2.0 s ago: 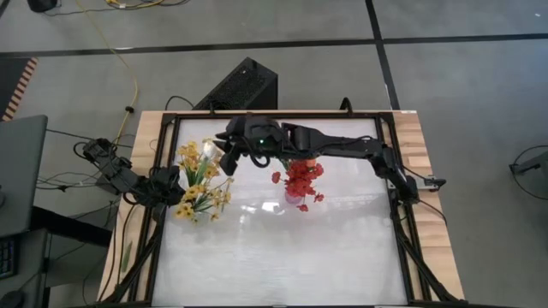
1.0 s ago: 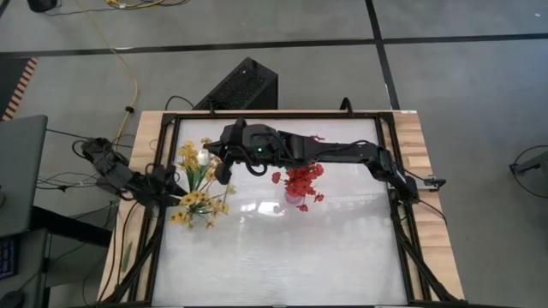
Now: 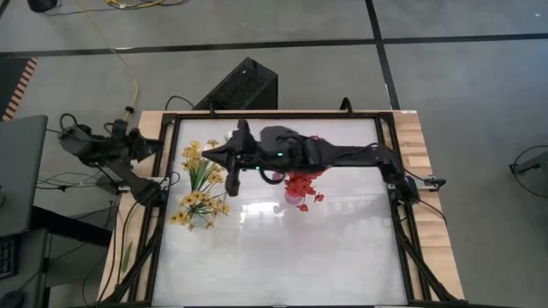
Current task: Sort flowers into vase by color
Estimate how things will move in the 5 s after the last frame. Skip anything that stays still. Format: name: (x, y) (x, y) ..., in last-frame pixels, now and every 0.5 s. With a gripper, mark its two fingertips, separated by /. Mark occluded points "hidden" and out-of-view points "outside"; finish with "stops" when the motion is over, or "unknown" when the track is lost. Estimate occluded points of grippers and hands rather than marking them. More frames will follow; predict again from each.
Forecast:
robot's left gripper: (165, 143)/(164, 147) (172, 135)/(172, 137) (173, 110)/(171, 112) (140, 137)/(132, 143) (137, 174)/(132, 186) (195, 148)/(194, 158) (224, 93)/(227, 98) (232, 117)/(236, 120) (228, 149)/(232, 151) (230, 161)/(235, 163) (232, 162)/(234, 163)
robot's right gripper: (202, 153)/(203, 153) (233, 175)/(233, 174) (246, 197)/(246, 195) (246, 195)/(246, 194) (245, 193)/(246, 192) (246, 194)/(247, 193) (248, 207)/(248, 206) (254, 230)/(255, 229) (271, 226)/(271, 225) stops

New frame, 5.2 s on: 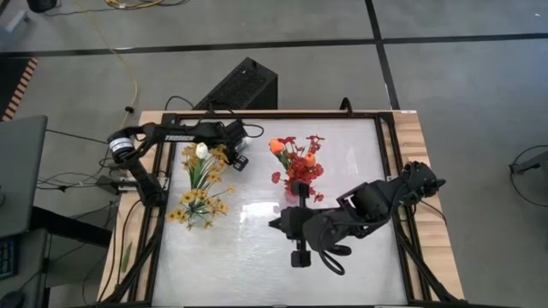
white tulip: (224, 154) (176, 134) (128, 114) (112, 123) (123, 152) (138, 159) (154, 158) (161, 161) (167, 163) stops
robot's left gripper: (234, 160)/(234, 160) (225, 94)/(225, 94) (156, 116)/(156, 116) (128, 127)/(128, 127) (132, 164)/(132, 164) (162, 160)/(162, 160) (162, 168)/(162, 168) (169, 175)/(169, 175) (174, 171)/(174, 171) stops
robot's right gripper: (270, 224)/(270, 223) (265, 220)/(265, 219) (256, 207)/(256, 206) (250, 196)/(250, 195) (251, 205)/(252, 204) (241, 214)/(241, 213) (236, 210)/(236, 209) (235, 208)/(235, 208) (232, 198)/(232, 197) stops

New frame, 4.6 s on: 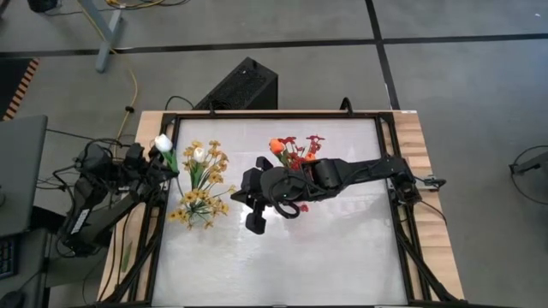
white tulip: (196, 175) (196, 175) (196, 175) (196, 175) (196, 175) (196, 175) (196, 179) (196, 183) (196, 187) (193, 192) (192, 196)
white tulip: (172, 165) (170, 162) (170, 164) (169, 171) (168, 178) (166, 185) (169, 187) (172, 188) (176, 190) (173, 188) (170, 185)
robot's left gripper: (177, 173)/(177, 173) (176, 170)/(176, 170) (176, 175)/(176, 175) (163, 191)/(163, 191) (169, 188)/(169, 188) (171, 191)/(171, 191) (178, 193)/(178, 193) (179, 199)/(179, 199) (180, 199)/(178, 201) (175, 195)/(169, 203) (163, 213)/(153, 217)

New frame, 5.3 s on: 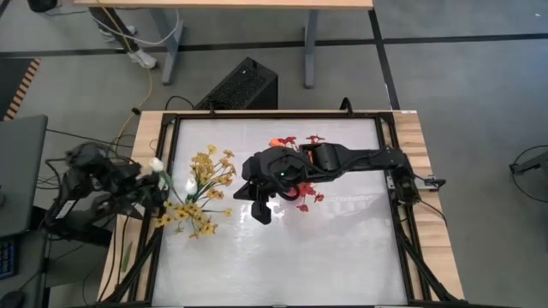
white tulip: (193, 197) (193, 197) (193, 197) (193, 197) (193, 197) (193, 197) (193, 197) (193, 197) (197, 204) stops
vase with yellow flowers: (198, 198) (198, 198) (198, 198) (198, 198) (198, 198) (198, 198) (198, 198) (198, 198) (203, 205) (205, 210) (205, 210)
robot's left gripper: (152, 213)/(141, 217) (141, 217)/(133, 221) (137, 214)/(137, 214) (160, 140)/(160, 140) (170, 123)/(170, 123) (160, 127)/(160, 127) (159, 125)/(159, 125) (180, 133)/(180, 133) (188, 130)/(188, 130) (192, 136)/(192, 136) (180, 122)/(181, 126)
robot's right gripper: (234, 198)/(234, 197) (263, 230)/(263, 230) (276, 238)/(276, 238) (271, 211)/(271, 211) (319, 151)/(319, 150) (346, 129)/(347, 128) (337, 148)/(337, 148) (332, 154)/(333, 154) (330, 166)/(330, 165) (331, 161)/(331, 160) (331, 158)/(331, 158)

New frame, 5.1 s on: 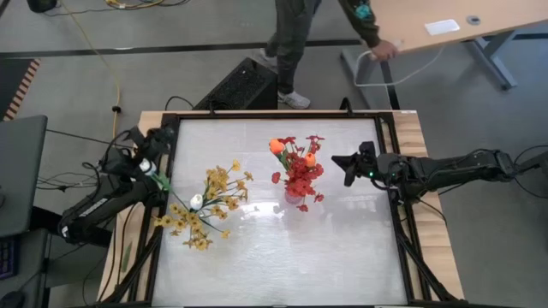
white tulip: (165, 183) (167, 181) (168, 180) (170, 178) (171, 177) (173, 177) (173, 177) (170, 182) (170, 198) (171, 205) (170, 201)
robot's left gripper: (175, 119)/(177, 121) (161, 114)/(158, 110) (133, 110)/(139, 106) (155, 124)/(166, 122) (173, 122)/(180, 125) (166, 112)/(175, 118) (185, 100)/(197, 104) (190, 113)/(201, 117) (193, 134)/(202, 136) (192, 139)/(201, 142) (197, 141)/(204, 146)
robot's right gripper: (331, 157)/(331, 157) (331, 156)/(331, 156) (331, 155)/(331, 155) (331, 155)/(331, 155) (331, 155)/(331, 155) (331, 155)/(331, 155) (332, 154)/(332, 154) (330, 156)/(330, 156) (326, 160)/(326, 160) (323, 157)/(324, 156) (311, 159)/(311, 158)

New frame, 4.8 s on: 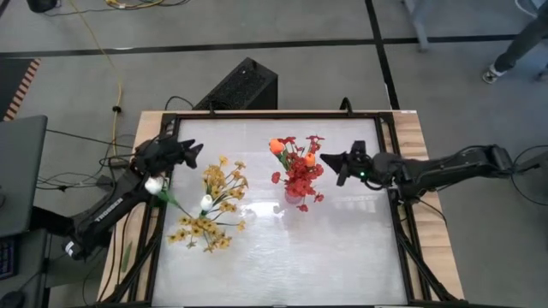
robot's left gripper: (195, 141)/(203, 145) (202, 147)/(207, 151) (208, 153)/(208, 153) (213, 165)/(213, 165) (214, 169)/(214, 169) (218, 174)/(218, 174) stops
robot's right gripper: (320, 155)/(320, 155) (317, 161)/(317, 161) (329, 174)/(329, 174) (340, 177)/(340, 177) stops

